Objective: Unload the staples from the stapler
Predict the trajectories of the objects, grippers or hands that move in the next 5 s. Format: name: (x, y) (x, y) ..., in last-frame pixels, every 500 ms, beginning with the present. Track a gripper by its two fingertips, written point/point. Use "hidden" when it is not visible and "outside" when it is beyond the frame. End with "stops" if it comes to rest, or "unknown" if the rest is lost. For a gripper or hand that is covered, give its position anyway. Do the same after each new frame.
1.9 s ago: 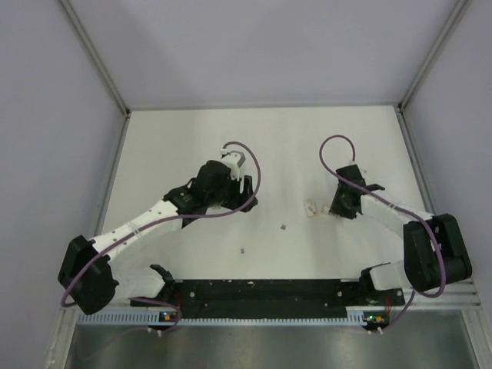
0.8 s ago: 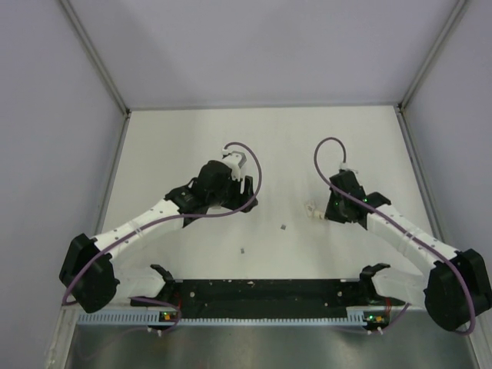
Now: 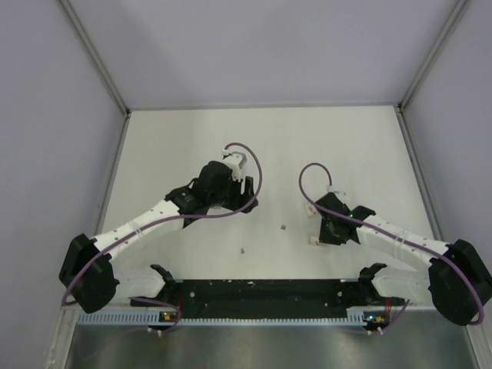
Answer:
robot's left gripper: (240, 198)/(257, 203) (238, 199)/(255, 204) (225, 195)/(242, 201) (218, 196)/(235, 202) (218, 196)/(235, 202) (220, 197)/(237, 203) stops
robot's right gripper: (322, 240)/(325, 241) (308, 219)/(317, 219) (281, 226)/(293, 220) (276, 231)/(287, 222) (277, 229)/(284, 223) (280, 229)/(285, 225) (282, 228)/(284, 226) (291, 221)/(294, 220) (314, 239)/(317, 239) stops

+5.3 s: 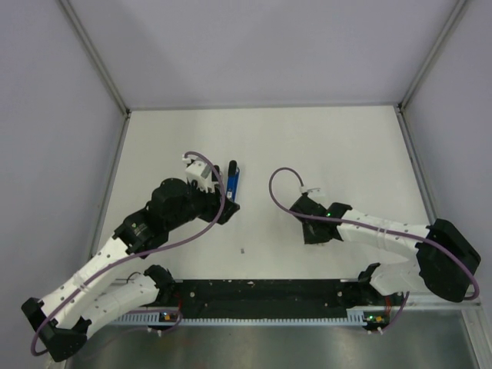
robot's left gripper: (222, 200)/(238, 206) (222, 200)/(238, 206) (212, 203)/(229, 209) (194, 213)/(211, 219) (187, 229)/(203, 237) (184, 235)/(200, 242) (184, 235)/(200, 242) (185, 235)/(200, 242) (186, 236)/(201, 243) (193, 230)/(208, 238) (212, 224)/(226, 232)
robot's right gripper: (309, 239)/(315, 238) (297, 228)/(307, 226) (256, 242)/(268, 236) (239, 253)/(248, 242) (236, 257)/(243, 242) (237, 259)/(242, 244) (239, 257)/(242, 245) (240, 254)/(242, 248) (242, 251)/(243, 248) (265, 226)/(267, 224) (314, 224)/(317, 223)

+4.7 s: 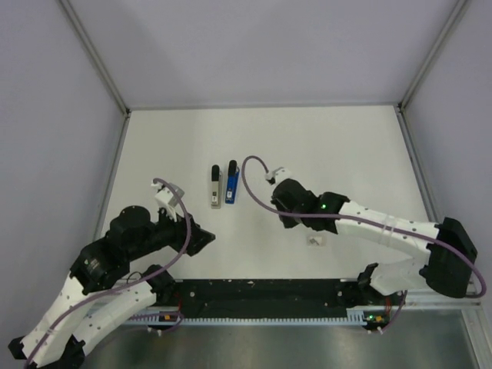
robot's left gripper: (200, 227)/(215, 235) (216, 222)/(230, 231) (220, 221)/(234, 229) (221, 221)/(235, 230) (221, 221)/(235, 230) (222, 221)/(236, 231) (235, 214)/(249, 222) stops
robot's right gripper: (282, 217)/(284, 216) (318, 227)/(321, 227) (321, 238)/(324, 238) (318, 239)/(322, 239) (318, 239)/(324, 239) (309, 219)/(319, 219) (316, 206)/(329, 208) (315, 195)/(329, 199) (303, 198)/(320, 198) (300, 207)/(317, 205) (303, 208)/(314, 206)

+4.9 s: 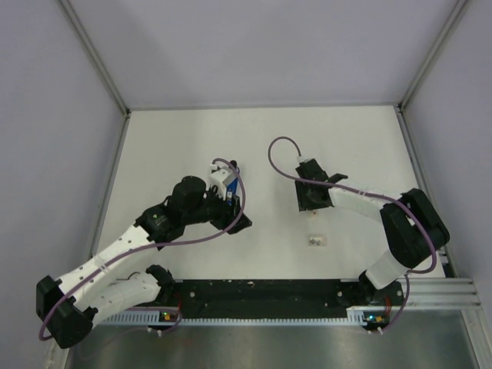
white staple box sleeve with red mark: (311, 208) (305, 211) hidden hidden (281, 229) stops
robot's left gripper: (238, 214)/(251, 223) (238, 215)/(251, 224) (229, 218)/(242, 228) (221, 225)/(234, 235) (229, 223)/(242, 232) (246, 221)/(260, 227) (262, 218)/(275, 224) stops
robot's right gripper: (303, 207)/(315, 205) (298, 212)/(307, 209) (278, 228)/(284, 221) (266, 236)/(271, 227) (285, 210)/(296, 203) (312, 227)/(325, 226) (328, 233)/(336, 235) (327, 236)/(334, 237) (326, 236)/(331, 237) (324, 236)/(329, 237) (323, 238)/(326, 238)

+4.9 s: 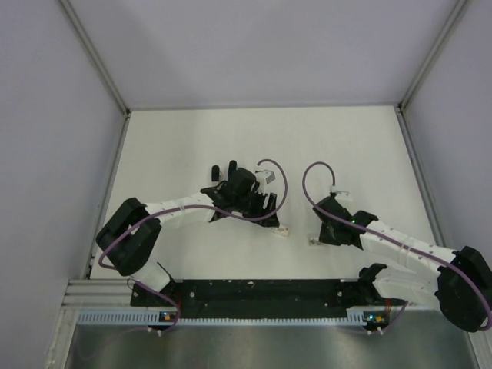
white staple box tray: (317, 241) (317, 240) (317, 239) (312, 235) (310, 234) (308, 233) (305, 233) (302, 233) (300, 232) stops
small grey staple strip: (312, 241) (312, 241) (312, 239) (308, 236) (306, 234) (304, 234) (302, 234) (299, 234) (297, 234) stops
robot's left gripper: (265, 219)/(279, 225) (266, 220)/(279, 225) (267, 223)/(280, 229) (270, 222)/(283, 227) (269, 224)/(273, 225) (267, 227)/(267, 227) (272, 228)/(272, 228) (275, 232)/(275, 232) stops
robot's right gripper: (323, 237)/(326, 238) (324, 238)/(325, 238) (325, 238)/(325, 238) (320, 232)/(321, 232) (318, 232)/(319, 232) (317, 231)/(317, 231) (313, 231)/(313, 231) (311, 233)/(311, 233) (309, 231)/(309, 231) (308, 231)/(308, 232) (306, 234)/(306, 234)

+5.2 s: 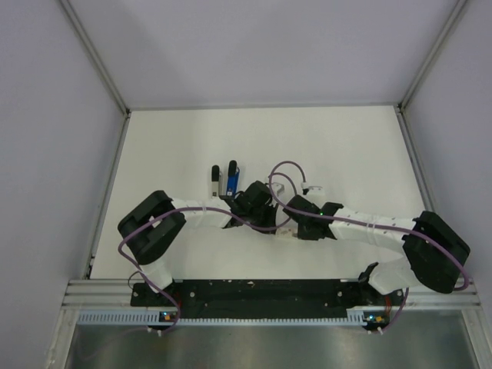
white staple box sleeve with red mark: (284, 233) (284, 234) (284, 236) (284, 237) (286, 238) (288, 241) (288, 241) (287, 242) (286, 242) (283, 243) (281, 243)
robot's left gripper: (276, 232)/(276, 232) (276, 230)/(276, 230) (277, 229)/(277, 229) (277, 229)/(277, 229) (280, 233)/(280, 233) (278, 236)/(278, 236) (277, 239)/(277, 239) (279, 238)/(279, 238) (277, 238)/(277, 238) (275, 242)/(275, 242) (270, 245)/(270, 245)

